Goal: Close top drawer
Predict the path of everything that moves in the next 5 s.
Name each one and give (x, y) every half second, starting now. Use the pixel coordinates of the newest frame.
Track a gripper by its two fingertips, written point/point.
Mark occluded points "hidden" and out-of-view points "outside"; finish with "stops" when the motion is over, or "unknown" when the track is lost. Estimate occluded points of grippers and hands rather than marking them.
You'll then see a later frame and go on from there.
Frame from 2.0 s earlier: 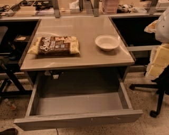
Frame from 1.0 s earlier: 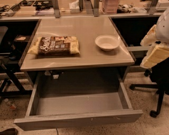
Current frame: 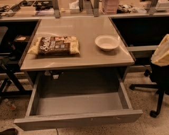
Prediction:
yellow padded robot gripper: (154, 62)/(152, 59) (168, 77)/(166, 72) outside (165, 111)/(162, 106) (155, 121)/(152, 117) (145, 132)/(142, 127) (134, 134)/(133, 134) (125, 134)/(124, 133) (120, 131)/(119, 127) (117, 126)/(116, 121) (114, 122)/(114, 118)

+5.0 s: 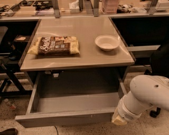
gray wooden drawer: (79, 98) (79, 97) (79, 97) (79, 95) (78, 89) stops
yellow padded robot gripper: (114, 122)/(114, 118) (114, 122)/(114, 118) (114, 127)/(114, 116) (115, 132)/(115, 111) (116, 134)/(118, 101) (114, 131)/(116, 108) (114, 123)/(113, 117) (110, 117)/(111, 114) (106, 113)/(107, 109) (103, 109)/(104, 106) (101, 106)/(101, 102)

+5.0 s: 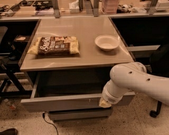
gray wooden drawer: (78, 89) (78, 88) (78, 88) (78, 86) (78, 81) stops
yellow padded robot gripper: (101, 106)/(101, 102) (101, 105)/(101, 102) (101, 105)/(102, 102) (101, 115)/(102, 96) (101, 121)/(105, 86) (101, 114)/(103, 93) (101, 107)/(101, 100) (101, 103)/(101, 100) (100, 99)/(101, 95) (99, 94)/(99, 91) (97, 91)/(97, 88)

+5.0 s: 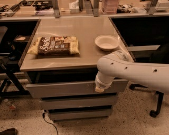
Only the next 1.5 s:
yellow padded robot gripper: (97, 91)/(97, 88) (97, 93)/(97, 87) (97, 95)/(97, 85) (97, 96)/(97, 85)

